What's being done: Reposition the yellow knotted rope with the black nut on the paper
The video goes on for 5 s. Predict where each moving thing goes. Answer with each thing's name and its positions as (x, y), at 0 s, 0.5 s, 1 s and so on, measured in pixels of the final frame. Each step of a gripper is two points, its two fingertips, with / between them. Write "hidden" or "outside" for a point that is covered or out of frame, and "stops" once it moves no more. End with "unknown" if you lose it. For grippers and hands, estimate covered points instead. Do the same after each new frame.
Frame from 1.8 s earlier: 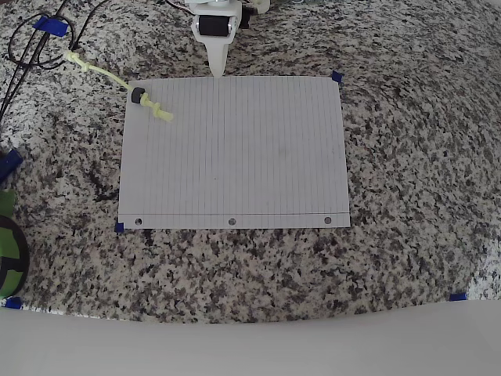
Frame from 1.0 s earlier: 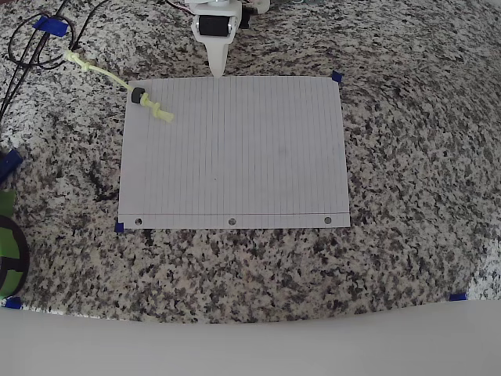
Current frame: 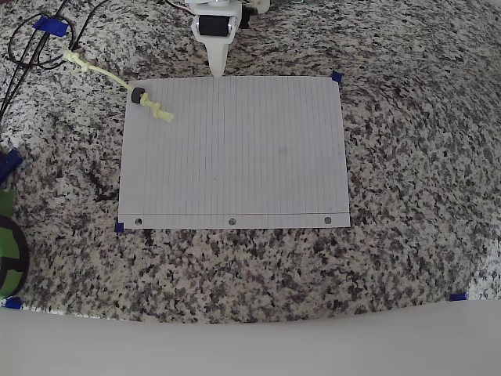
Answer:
yellow knotted rope with black nut: (121, 85) (121, 85) (121, 85) (121, 85) (121, 85) (121, 85) (121, 85) (121, 85) (120, 85) (116, 90) (111, 89)
white robot gripper: (218, 77)/(218, 74) (218, 77)/(218, 74) (217, 79)/(218, 75) (204, 77)/(205, 73) (176, 88)/(181, 82) (150, 109)/(162, 95) (144, 117)/(159, 97) (147, 118)/(161, 99) (146, 120)/(160, 103) (146, 118)/(156, 106) (137, 107)/(141, 100)

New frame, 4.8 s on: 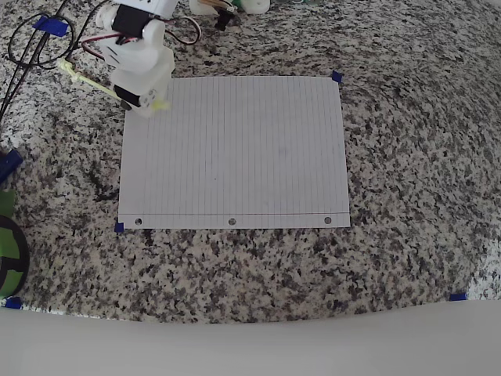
yellow knotted rope with black nut: (114, 92) (106, 83) (97, 73) (111, 75) (160, 89) (195, 96) (207, 102) (214, 105) (225, 106) (237, 106) (237, 109)
white robot gripper: (146, 117)/(153, 108) (123, 94)/(123, 87) (100, 70)/(93, 66) (114, 72)/(111, 68) (185, 95)/(191, 89) (236, 94)/(238, 87) (254, 98)/(255, 90) (266, 100)/(270, 92) (282, 101)/(288, 94) (295, 106)/(302, 95) (288, 111)/(300, 93)

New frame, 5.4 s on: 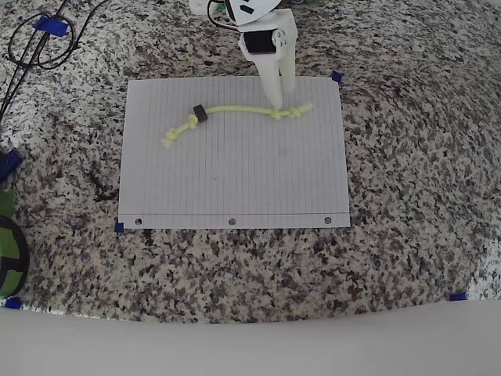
yellow knotted rope with black nut: (235, 117) (235, 117) (235, 117) (235, 117) (235, 117) (235, 117) (235, 117) (232, 116) (202, 116) (146, 112) (104, 101)
white robot gripper: (278, 109)/(290, 92) (272, 107)/(283, 89) (233, 119)/(221, 96) (192, 127)/(170, 103) (173, 141)/(155, 116) (177, 146)/(163, 125) (179, 145)/(166, 125) (172, 138)/(165, 126) (145, 124)/(136, 115) (104, 100)/(90, 94) (84, 83)/(68, 77)

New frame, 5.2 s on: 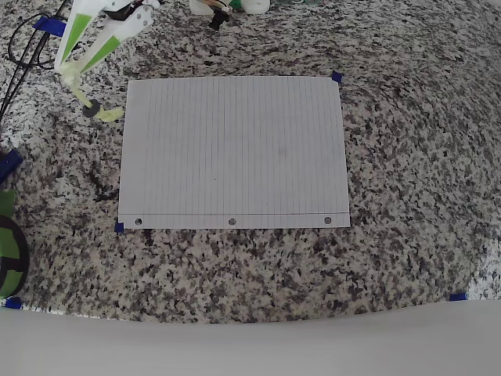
yellow knotted rope with black nut: (88, 97) (89, 81) (115, 97) (176, 99) (196, 99) (212, 98) (221, 99) (229, 105) stops
white robot gripper: (75, 76)/(59, 70) (88, 59)/(71, 52) (125, 89)/(113, 86) (212, 91)/(202, 92) (245, 90)/(236, 92) (269, 89)/(260, 92) (279, 87)/(272, 91) (277, 88)/(267, 90) (250, 89)/(239, 90) (194, 89)/(189, 87) (180, 94)/(176, 89)

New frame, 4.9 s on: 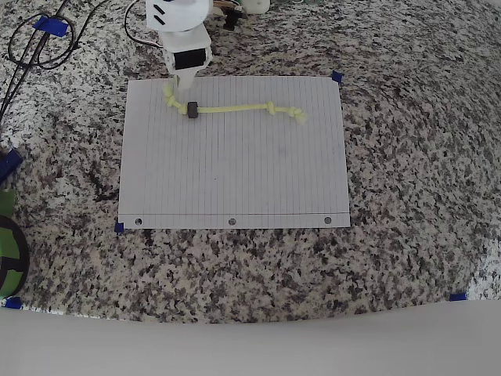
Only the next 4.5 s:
white robot gripper: (181, 93)/(177, 89) (177, 98)/(174, 92) (169, 101)/(168, 95) (168, 86)/(168, 82) (197, 80)/(198, 76) (214, 80)/(215, 76) (215, 78)/(216, 75) stops

